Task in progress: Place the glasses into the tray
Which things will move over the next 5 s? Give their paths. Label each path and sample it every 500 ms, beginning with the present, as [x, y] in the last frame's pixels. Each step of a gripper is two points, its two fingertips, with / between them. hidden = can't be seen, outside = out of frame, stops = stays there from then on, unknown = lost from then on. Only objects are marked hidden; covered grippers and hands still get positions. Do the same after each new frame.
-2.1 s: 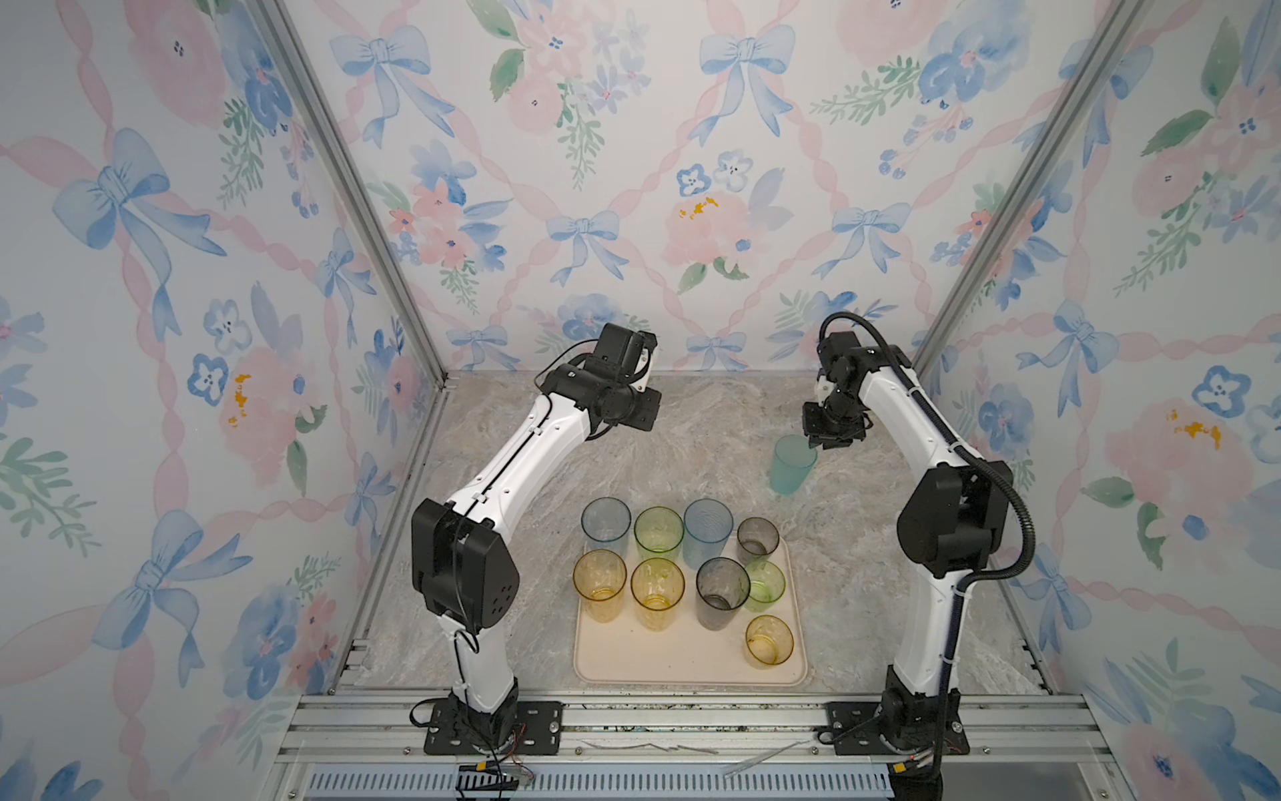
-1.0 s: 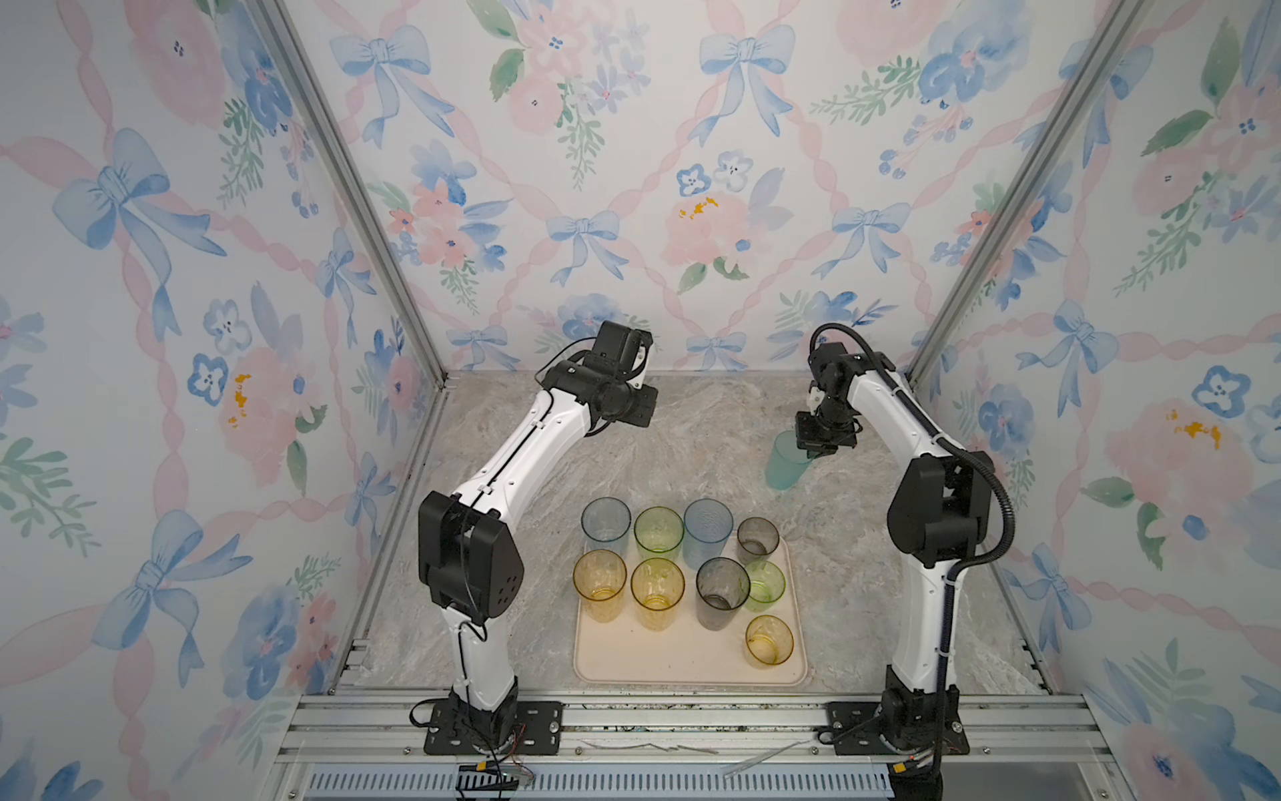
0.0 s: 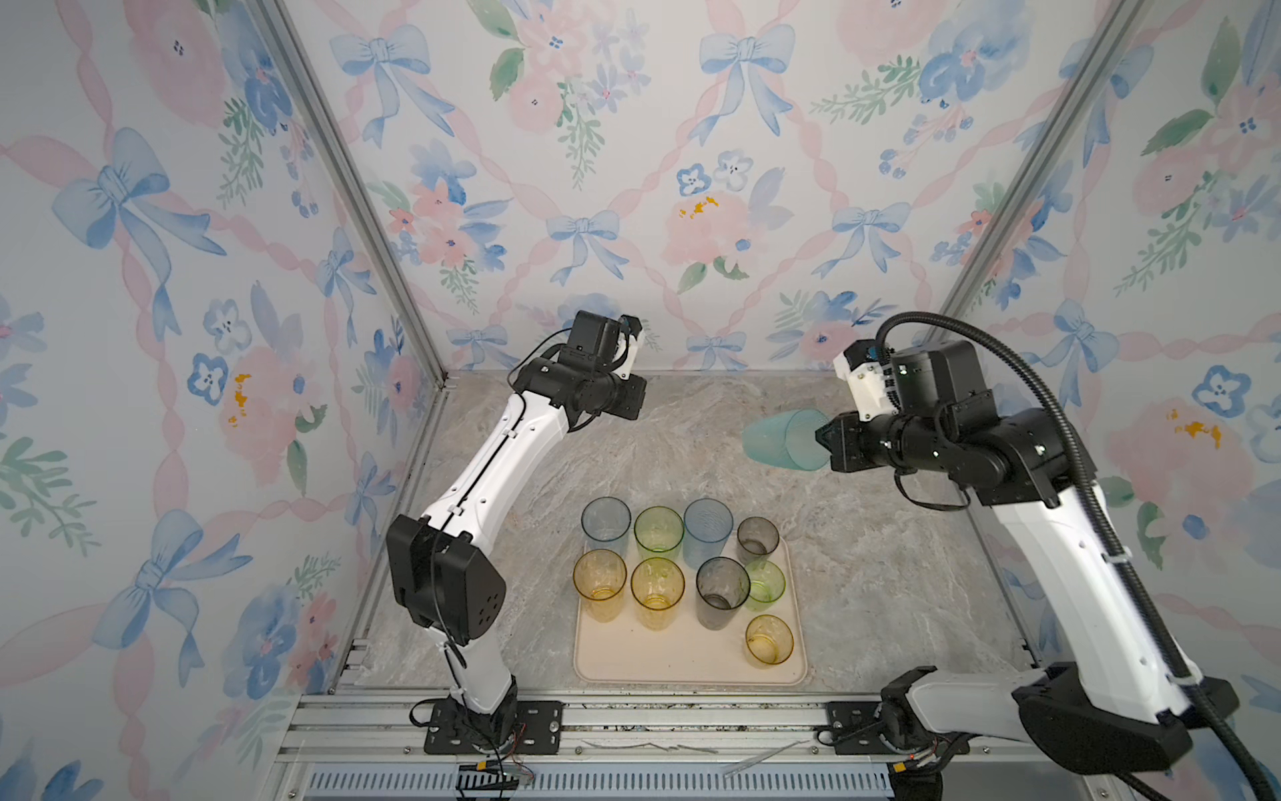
frosted teal glass: [789, 441] [765, 625] [723, 675] [714, 673] [700, 664] [695, 653] stops
robot's left gripper: [629, 393]/[642, 397] [615, 389]/[630, 392] [600, 398]/[616, 402] stops
robot's right gripper: [816, 436]/[817, 435] [788, 597]/[788, 596] [737, 646]/[738, 644] [722, 651]/[722, 650] [706, 641]/[706, 639] [705, 629]/[705, 628] [705, 628]/[705, 627] [702, 628]/[703, 627] stops

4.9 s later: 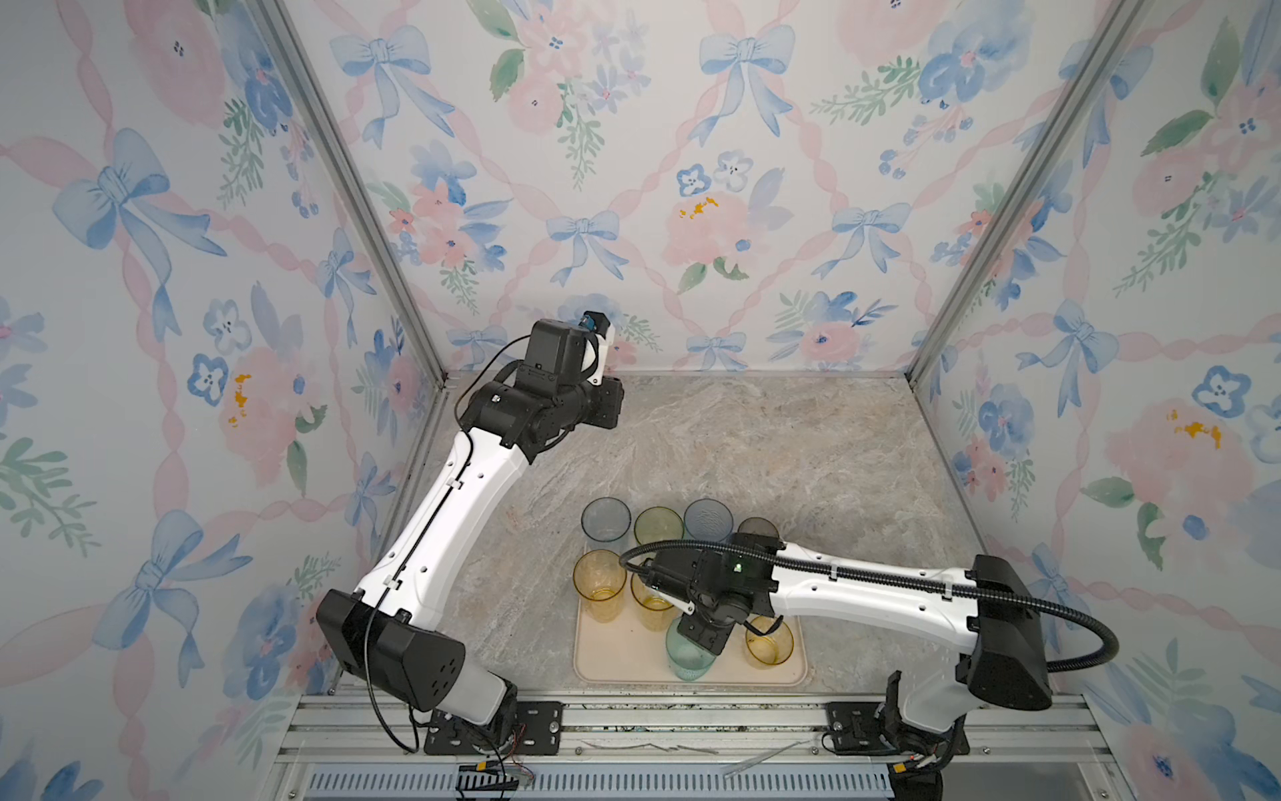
robot's left gripper: [605, 391]/[622, 394] [605, 391]/[622, 394] [605, 391]/[622, 394] [590, 399]/[611, 402] [528, 422]/[582, 425] [489, 519]/[539, 514] [486, 489]/[536, 483] stops
robot's right gripper: [699, 627]/[704, 619] [696, 624]/[702, 612] [695, 614]/[703, 600] [743, 540]/[764, 523] [877, 474]/[943, 477] [910, 476]/[966, 499] [898, 481]/[950, 504] [852, 478]/[900, 491] [837, 485]/[885, 493] stops

